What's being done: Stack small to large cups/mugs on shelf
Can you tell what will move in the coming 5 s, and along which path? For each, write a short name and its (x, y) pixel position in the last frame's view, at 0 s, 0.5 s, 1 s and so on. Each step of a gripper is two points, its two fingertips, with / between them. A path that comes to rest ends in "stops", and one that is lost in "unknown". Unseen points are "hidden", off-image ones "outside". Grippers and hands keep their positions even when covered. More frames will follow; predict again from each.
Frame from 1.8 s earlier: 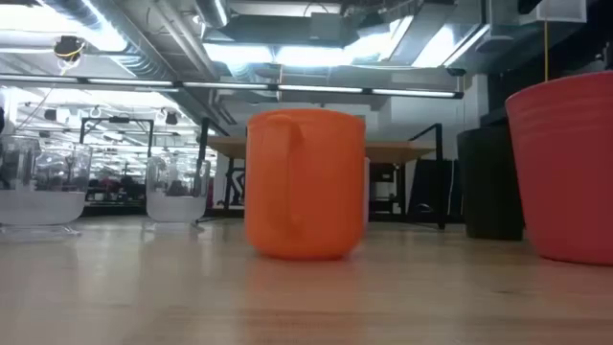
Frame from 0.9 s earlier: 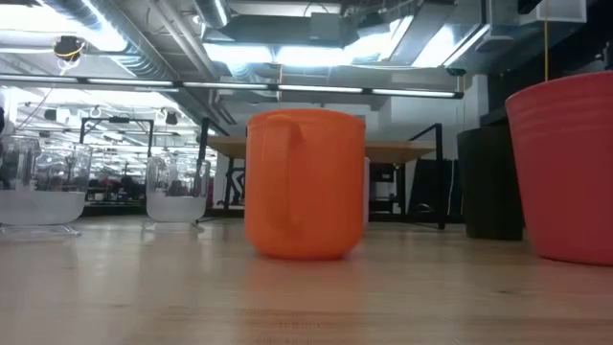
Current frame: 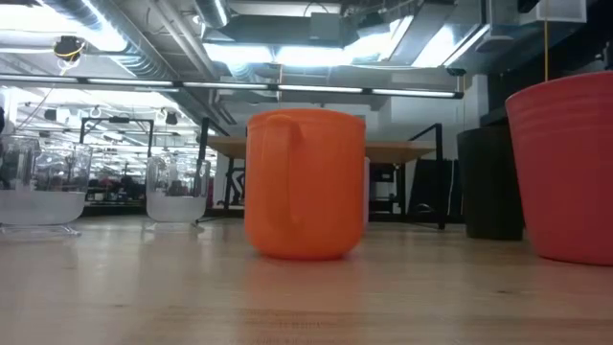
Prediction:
robot's left gripper: outside outside outside outside outside outside (212, 42)/(214, 21) (168, 124)/(179, 113) (164, 145)/(176, 136) (164, 145)/(176, 136) (164, 157)/(177, 152)
robot's right gripper: outside outside outside outside (429, 19)/(432, 42) (492, 91)/(499, 102) (457, 88)/(464, 101) (446, 83)/(453, 96) stops

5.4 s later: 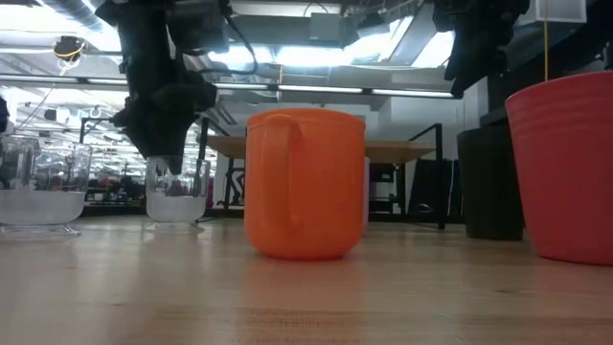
small clear mug with frosted base: (177, 193) (177, 193) (242, 81) (260, 85) (262, 116) (261, 126) stops
robot's left gripper: (162, 175)/(176, 174) (166, 183)/(170, 183) (235, 75)/(236, 75) (248, 78)/(248, 78) (250, 113)/(250, 113) (249, 118)/(250, 118) (252, 95)/(256, 94) outside outside (102, 70)/(101, 68) (77, 107)/(73, 99)

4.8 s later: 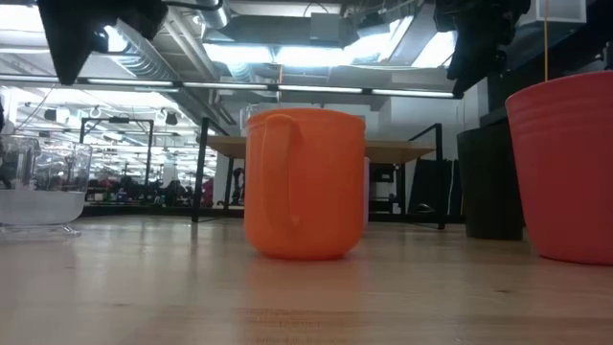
clear mug with frosted base: (41, 187) (41, 187) (41, 187) (48, 179) (96, 133) (214, 54) (258, 74) (259, 93) (247, 112) (252, 105) (249, 110)
robot's left gripper: (67, 86)/(64, 79) (66, 135)/(62, 132) (66, 137)/(63, 133) (51, 184)/(46, 184) (128, 105)/(128, 105) (248, 1)/(248, 1) (248, 71)/(248, 71) (248, 102)/(248, 102) (232, 105)/(232, 105) stops

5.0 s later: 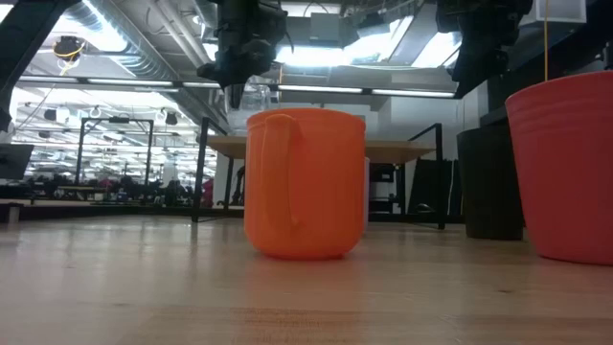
robot's left gripper: (235, 107)/(235, 107) (231, 108)/(236, 107) (261, 54)/(266, 49) (242, 72)/(242, 71) (238, 107)/(239, 108) (236, 112)/(238, 114) (256, 86)/(259, 86) (263, 91)/(266, 89) (273, 87)/(276, 84) (269, 104)/(271, 102) (270, 108)/(272, 108)

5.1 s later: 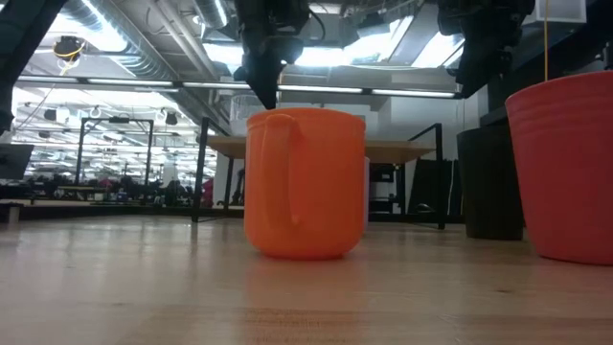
light purple cup: (338, 193) (338, 193) (338, 193) (338, 193) (338, 193) (338, 193) (338, 193) (339, 193) (339, 185) (335, 127) (324, 56)
robot's left gripper: (270, 109)/(272, 108) (261, 80)/(262, 79) (249, 105)/(251, 105) (242, 110)/(244, 109) (244, 100)/(246, 100) (233, 35)/(234, 34) (228, 11)/(229, 9) (211, 12)/(212, 11) (200, 41)/(201, 41) stops
robot's right gripper: (458, 86)/(462, 100) (459, 86)/(463, 100) (458, 86)/(463, 100) (459, 86)/(463, 100) (458, 86)/(462, 100) (420, 67)/(427, 85) (375, 120)/(382, 136) (352, 151)/(363, 163) (341, 179)/(353, 187) (335, 156)/(336, 157) (329, 40)/(329, 40)

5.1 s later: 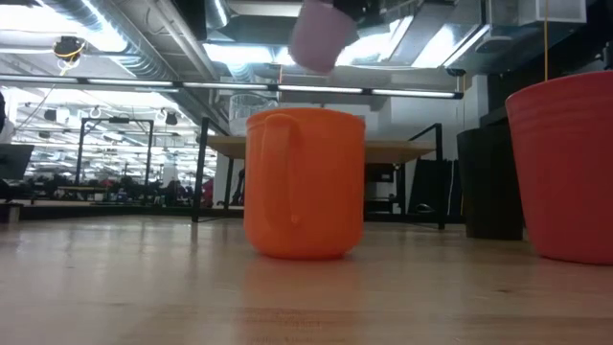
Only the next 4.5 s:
light purple cup: (321, 35) (317, 103) (325, 114) (323, 116) (320, 117) (314, 118) (304, 119) stops
robot's right gripper: (326, 37)/(326, 37) (320, 104)/(321, 104) (328, 112)/(329, 112) (322, 108)/(327, 110) (348, 67)/(353, 71) (339, 130)/(343, 130) (323, 124)/(328, 124) (322, 59)/(325, 65) (287, 106)/(290, 109) (293, 113)/(297, 116)

